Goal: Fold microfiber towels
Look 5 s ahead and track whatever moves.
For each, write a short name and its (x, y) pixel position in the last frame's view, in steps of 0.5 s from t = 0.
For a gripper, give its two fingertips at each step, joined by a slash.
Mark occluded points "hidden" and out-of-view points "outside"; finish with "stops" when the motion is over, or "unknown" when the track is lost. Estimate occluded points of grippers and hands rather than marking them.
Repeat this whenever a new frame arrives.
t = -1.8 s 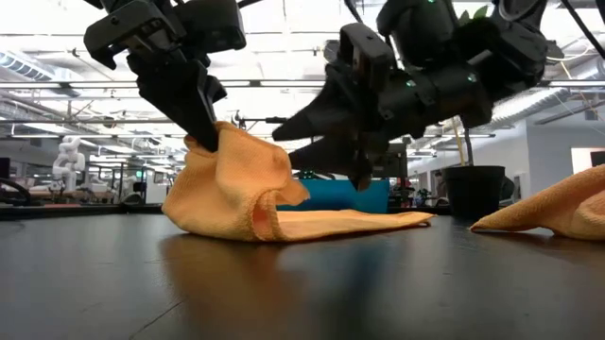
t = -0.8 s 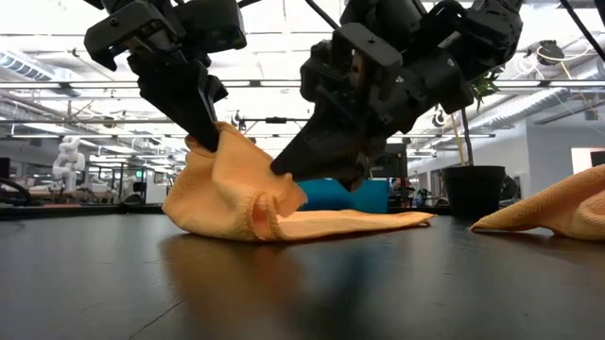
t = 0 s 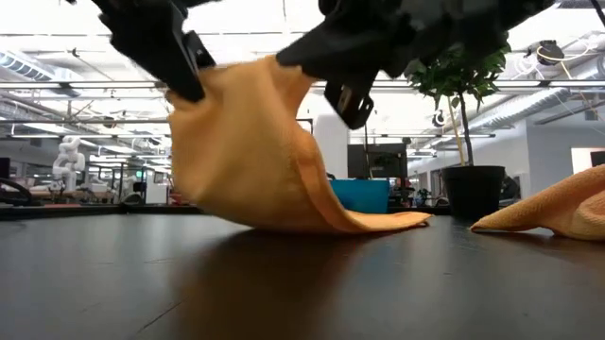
orange microfiber towel: (263, 162) (261, 174) (258, 185) (274, 206) (283, 209) (294, 203) (309, 202) (319, 217) (310, 219) stops
left gripper: (198, 101)/(204, 94) (213, 104)/(220, 97) (227, 106)/(235, 100) (251, 159)/(257, 153) (264, 166)/(270, 161) (278, 155)/(285, 150) (297, 161)/(304, 157) (309, 200)/(316, 198) (299, 128)/(305, 123) (296, 86)/(302, 79) (298, 139)/(315, 128)
right gripper: (277, 59)/(287, 62) (293, 77)/(302, 81) (309, 96)/(317, 99) (346, 133)/(354, 136) (356, 156)/(363, 160) (368, 160)/(374, 164) (386, 168)/(392, 172) (402, 206)/(410, 210) (387, 183)/(399, 191) (356, 132)/(363, 144) (348, 120)/(355, 133)

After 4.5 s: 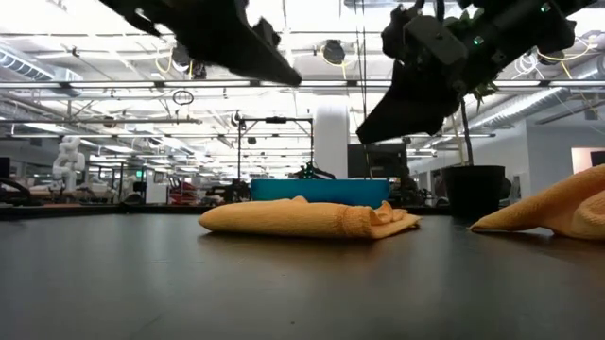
orange microfiber towel: (310, 219) (310, 219) (310, 219) (312, 220) (309, 217) (297, 202) (290, 183) (285, 164) (278, 147) (288, 118) (307, 118)
left gripper: (296, 86)/(302, 79) (298, 139)/(315, 128) (301, 246)/(324, 201) (344, 243)/(352, 199) (339, 232)/(341, 209) (321, 197)/(326, 183) (314, 149)/(318, 138) (298, 108)/(303, 97) (286, 76)/(291, 66) (276, 60)/(280, 54) (275, 83)/(280, 79)
right gripper: (356, 132)/(363, 144) (348, 120)/(355, 133) (357, 126)/(364, 140) (365, 135)/(367, 147) (367, 134)/(369, 143) (377, 140)/(375, 144) (380, 175)/(358, 165) (362, 205)/(362, 186) (348, 212)/(360, 197) (353, 135)/(361, 130) (359, 101)/(364, 98)

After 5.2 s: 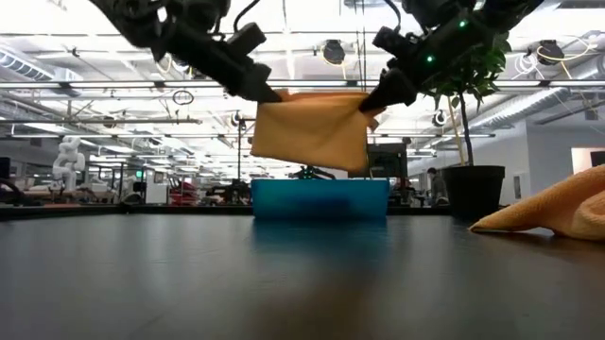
orange microfiber towel: (314, 129) (316, 148) (317, 165) (315, 179) (317, 185) hidden hidden hidden hidden hidden hidden
orange microfiber towel: (565, 208) (565, 208) (565, 208) (565, 208) (565, 208) (565, 208) (565, 208) (563, 205) (552, 193) (541, 181) (492, 177)
left gripper: (278, 102)/(283, 98) (280, 123)/(284, 120) (281, 143)/(285, 140) (276, 159)/(280, 156) (268, 166)/(272, 161) (254, 139)/(257, 132) (239, 112)/(241, 103) (226, 89)/(228, 78) (223, 84)/(225, 73) (220, 78)/(221, 68) (262, 76)/(264, 66)
right gripper: (359, 109)/(364, 106) (360, 129)/(365, 126) (360, 149)/(365, 146) (354, 164)/(361, 161) (355, 171)/(366, 170) (384, 167)/(393, 165) (412, 162)/(420, 160) (433, 160)/(439, 157) (423, 164)/(429, 160) (412, 168)/(419, 164) (378, 119)/(384, 118)

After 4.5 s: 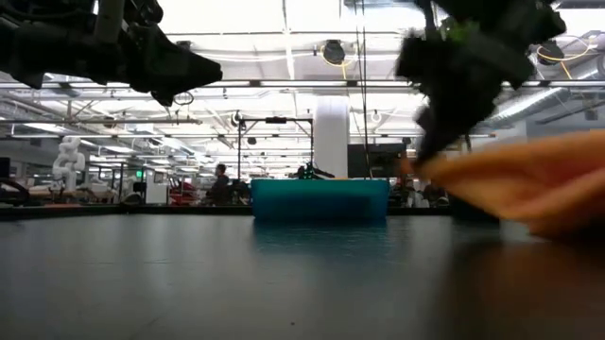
orange microfiber towel: (541, 181) (492, 177) (443, 173) (423, 171) (422, 170) (398, 167) (313, 164) (257, 166) (236, 180) (236, 202) (236, 202)
left gripper: (220, 78)/(221, 68) (262, 76)/(264, 66) (305, 73)/(307, 64) (322, 68)/(325, 60) (322, 54)/(324, 47) (304, 29)/(306, 25) (254, 0)/(259, 0) (210, 0)/(221, 0) (161, 27)/(199, 37) (117, 70)/(188, 101) (125, 102)/(190, 118)
right gripper: (412, 168)/(419, 164) (378, 119)/(384, 118) (343, 69)/(349, 71) (329, 49)/(336, 52) (329, 48)/(335, 51) (330, 43)/(337, 42) (352, 91)/(358, 83) (371, 175)/(378, 175) (366, 184)/(372, 189) (355, 172)/(359, 179) (353, 170)/(358, 177)

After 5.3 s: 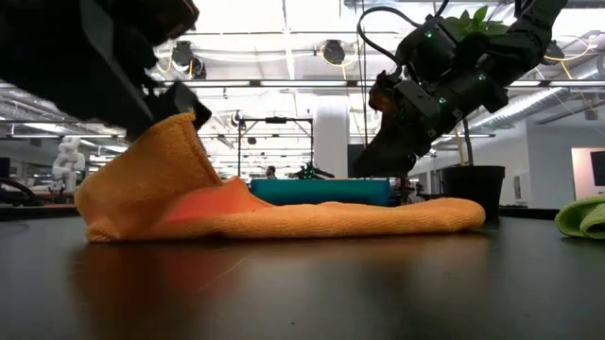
orange microfiber towel: (236, 202) (238, 199) (232, 195) (257, 189) (276, 154) (277, 141) (268, 155) (265, 173) (262, 192) (261, 208) (264, 215)
left gripper: (160, 144)/(201, 127) (195, 157)/(199, 143) (160, 147)/(168, 135) (192, 136)/(199, 126) (200, 54)/(207, 49) (164, 23)/(171, 19) (110, 58)/(116, 50) (113, 102)/(119, 94) (130, 148)/(136, 142) (147, 180)/(153, 175) (166, 159)/(172, 153)
right gripper: (353, 169)/(357, 177) (354, 172)/(359, 180) (384, 207)/(391, 209) (365, 163)/(372, 165) (369, 73)/(376, 75) (392, 46)/(398, 47) (417, 82)/(424, 80) (418, 121)/(425, 121) (411, 162)/(419, 163) (405, 192)/(412, 193) (395, 179)/(403, 172)

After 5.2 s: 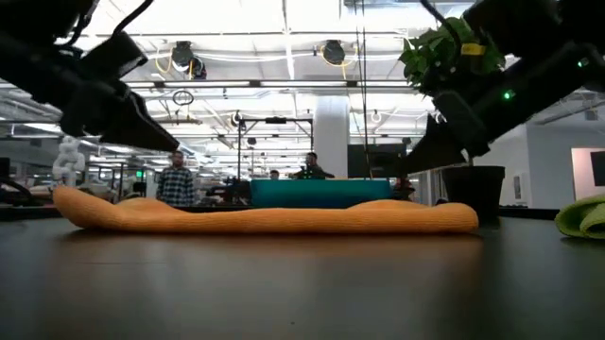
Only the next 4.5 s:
orange microfiber towel: (265, 217) (257, 218) (250, 219) (244, 219) (240, 219) (236, 219) (229, 219) (208, 217) stops
left gripper: (173, 151)/(180, 144) (136, 180)/(149, 174) (100, 209)/(119, 203) (89, 222)/(109, 217) (117, 214)/(131, 208) (142, 207)/(150, 201) (146, 209)/(154, 204) (131, 204)/(141, 199) (91, 190)/(115, 189) (52, 188)/(90, 188)
right gripper: (391, 174)/(400, 163) (396, 187)/(405, 181) (400, 201)/(409, 199) (403, 207)/(413, 208) (404, 203)/(415, 204) (407, 206)/(419, 208) (411, 231)/(424, 233) (383, 221)/(391, 222) (371, 184)/(380, 186) (359, 153)/(368, 161)

